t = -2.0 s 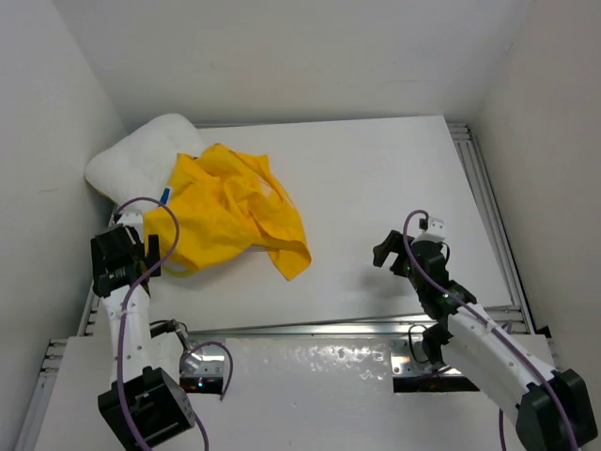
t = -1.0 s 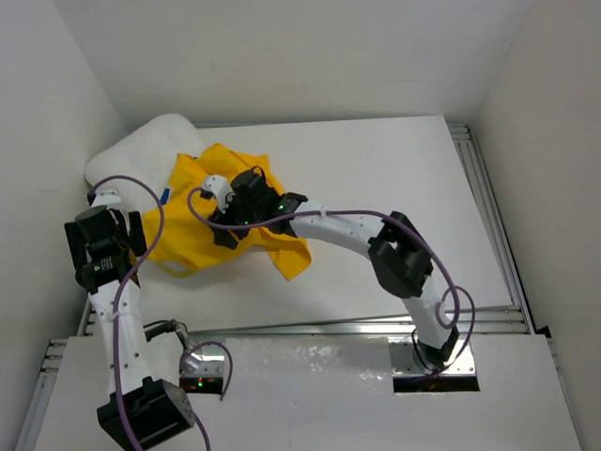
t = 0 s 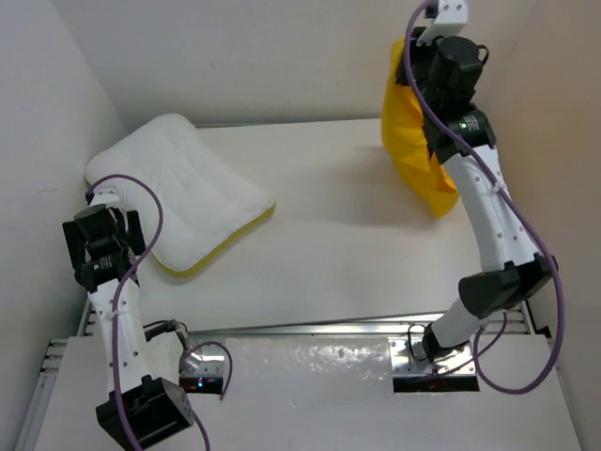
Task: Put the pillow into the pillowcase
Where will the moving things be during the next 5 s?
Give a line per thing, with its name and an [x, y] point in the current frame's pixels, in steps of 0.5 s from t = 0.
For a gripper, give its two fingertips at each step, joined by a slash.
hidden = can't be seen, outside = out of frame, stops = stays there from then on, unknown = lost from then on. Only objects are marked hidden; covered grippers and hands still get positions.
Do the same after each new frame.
yellow pillowcase: [419, 132] [369, 195] [359, 209] [359, 209] [354, 200] [348, 187] stops
robot's right gripper: [399, 50]/[400, 50] [250, 236]/[262, 208] [338, 178]/[359, 182] [341, 221]/[342, 221] [329, 132]/[330, 132] [303, 57]/[329, 67] [333, 174]/[357, 172] [302, 211]/[317, 211] [313, 206]/[314, 206] [310, 203]/[336, 211] [309, 195]/[309, 195]

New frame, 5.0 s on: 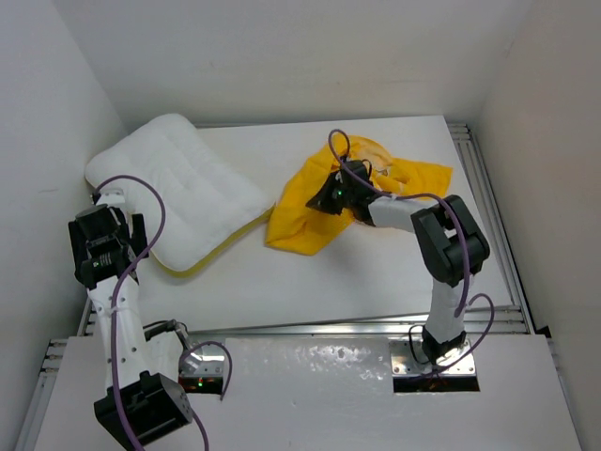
white pillow: [178, 194] [178, 194] [178, 194] [178, 194] [178, 194] [178, 194] [178, 194] [178, 194] [183, 197] [193, 205] [239, 212]
yellow pillowcase: [348, 190] [367, 147] [369, 160] [367, 163] [359, 174] [341, 197] [334, 206] stops
robot's left gripper: [89, 252]/[132, 246] [88, 255]/[131, 249] [91, 255]/[133, 249] [90, 253]/[133, 247] [90, 253]/[133, 247] [89, 253]/[132, 247] [103, 239]/[141, 240] [122, 216]/[159, 229] [112, 216]/[152, 225] [109, 220]/[150, 227] [115, 206]/[156, 213]
robot's right gripper: [309, 203]/[309, 203] [335, 31]/[339, 35] [307, 130]/[316, 130] [354, 185]/[383, 182] [366, 200]/[367, 199] [272, 224]/[289, 212] [301, 182]/[313, 176] [284, 181]/[308, 169] [243, 197]/[266, 194] [256, 204]/[257, 203] [309, 178]/[309, 177]

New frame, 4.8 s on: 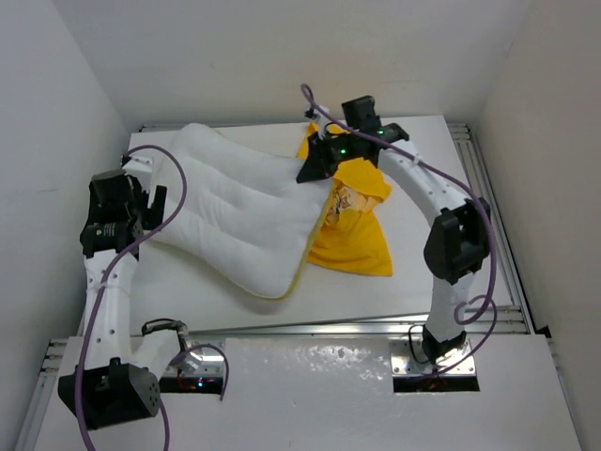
white pillow: [239, 210] [237, 216] [230, 215] [218, 235] [211, 254] [210, 257] [209, 261] [209, 267] [208, 271] [207, 268] [220, 252]
yellow pillowcase: [336, 206] [336, 206] [336, 206] [337, 206] [339, 206] [339, 206] [341, 205] [343, 204] [345, 203] [345, 203] [350, 200]
robot's left gripper: [107, 208]/[150, 214] [139, 209]/[174, 216] [156, 205]/[178, 206] [150, 249]/[152, 249] [109, 258]/[146, 267] [190, 188]/[215, 210] [225, 190]/[242, 213] [237, 208]/[246, 222] [250, 187]/[263, 213] [262, 220]/[267, 232] [264, 210]/[265, 212]
robot's right gripper: [297, 180]/[297, 180] [301, 183]/[302, 183] [293, 192]/[294, 191] [280, 188]/[280, 187] [264, 178]/[281, 168] [332, 159]/[351, 145] [336, 187]/[349, 171] [344, 176]/[344, 176] [351, 162]/[352, 162] [352, 162]/[352, 161] [339, 142]/[340, 142]

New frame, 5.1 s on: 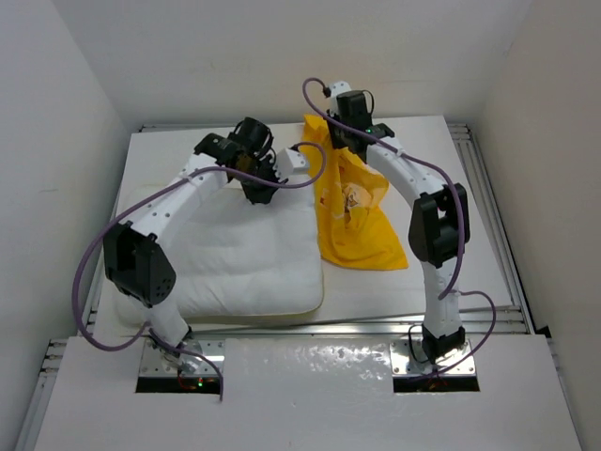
white pillow: [224, 247] [257, 234] [248, 223] [246, 223] [246, 223] [260, 224] [254, 217] [246, 212] stops
yellow pillowcase: [351, 199] [351, 198] [352, 193] [352, 192] [352, 192] [361, 197] [352, 182] [344, 169] [339, 169] stops
robot's left gripper: [270, 201]/[271, 203] [306, 190]/[307, 192] [285, 171]/[286, 172] [284, 174]/[286, 175] [285, 174]/[287, 175] [300, 180]/[302, 181] [290, 162]/[292, 162] [261, 152]/[280, 153] [282, 144]/[283, 145] [277, 214]/[288, 241] [276, 222]/[284, 252]
robot's right gripper: [335, 136]/[336, 136] [323, 133]/[324, 133] [317, 146]/[319, 146] [337, 158]/[354, 151] [332, 161]/[343, 153] [336, 153]/[337, 153] [326, 174]/[326, 174] [310, 191]/[331, 180] [355, 172]/[370, 166] [356, 182]/[370, 173] [356, 179]/[361, 176]

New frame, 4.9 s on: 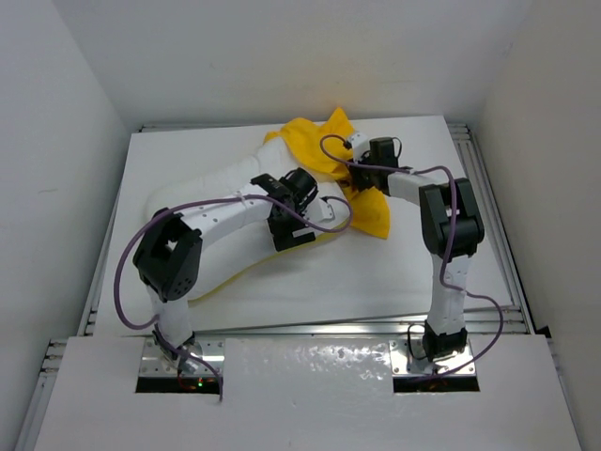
white pillow: [243, 216] [243, 214] [248, 210] [255, 202] [266, 193] [264, 194] [264, 195] [274, 183] [280, 180] [283, 180] [285, 182]
yellow pillowcase: [338, 169] [338, 169] [344, 171] [349, 171] [349, 173] [348, 173] [347, 173] [355, 178] [361, 180] [366, 179] [369, 178]
robot's left gripper: [277, 220]/[285, 249] [279, 232]/[281, 239] [288, 217]/[290, 219] [293, 190]/[295, 193] [294, 194]/[296, 196] [295, 201]/[297, 204] [295, 202]/[297, 204] [303, 178]/[305, 180] [303, 183]/[306, 185] [316, 182]/[318, 184] [322, 195]/[325, 196]
robot's right gripper: [354, 181]/[362, 176] [362, 179]/[363, 179] [369, 171]/[369, 170] [367, 177]/[368, 176] [359, 195]/[372, 183] [353, 170]/[367, 165] [350, 172]/[350, 172] [344, 160]/[344, 160] [346, 182]/[347, 183] [340, 178]/[343, 180] [356, 185]/[381, 201]

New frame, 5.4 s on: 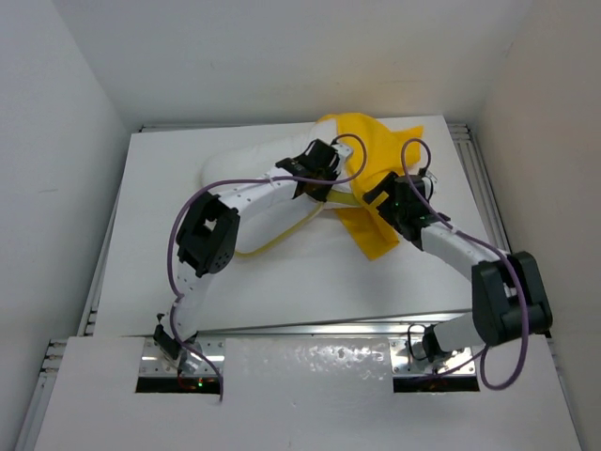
white pillow: [285, 183] [283, 186] [280, 190] [278, 196] [274, 205] [250, 225] [241, 256] [244, 267] [247, 267] [257, 256] [269, 246]
yellow pillowcase: [371, 177] [364, 170] [357, 163] [355, 163] [352, 166] [321, 174] [310, 187] [309, 191] [304, 190] [311, 180] [318, 170]
robot's left gripper: [325, 194]/[327, 196] [326, 196]/[329, 197] [321, 195]/[339, 209] [267, 122]/[288, 132] [270, 149]/[295, 161] [236, 137]/[256, 144] [221, 153]/[240, 169] [255, 163]/[267, 183] [260, 170]/[260, 171] [244, 176]/[245, 177] [243, 167]/[249, 176]
robot's right gripper: [365, 196]/[387, 216] [348, 190]/[355, 199] [354, 196]/[355, 197] [358, 195]/[360, 195] [359, 207]/[360, 207] [331, 199]/[332, 198] [325, 224]/[326, 223] [326, 226]/[327, 225] [326, 221]/[327, 220] [332, 201]/[333, 200] [332, 188]/[333, 187]

